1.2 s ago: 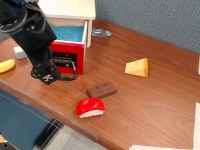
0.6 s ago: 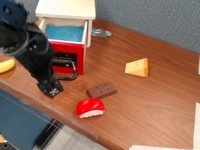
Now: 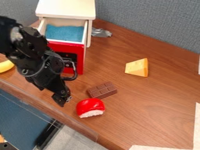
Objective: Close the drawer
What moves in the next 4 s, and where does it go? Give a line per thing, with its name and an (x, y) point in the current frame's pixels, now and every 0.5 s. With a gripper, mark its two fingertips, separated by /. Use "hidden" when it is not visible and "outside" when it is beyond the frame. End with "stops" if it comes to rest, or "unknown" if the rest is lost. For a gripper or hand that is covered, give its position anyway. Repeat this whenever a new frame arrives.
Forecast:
red drawer: (61, 46) (61, 46) (61, 46) (61, 46) (62, 45) (63, 42) (64, 39) (66, 35) (68, 31)
black gripper: (42, 90)/(62, 106) (39, 84)/(62, 93) (32, 87)/(60, 91) (29, 92)/(57, 94) (31, 89)/(57, 91) (33, 84)/(58, 86) (36, 78)/(60, 80) (39, 71)/(63, 72) (42, 65)/(65, 65)

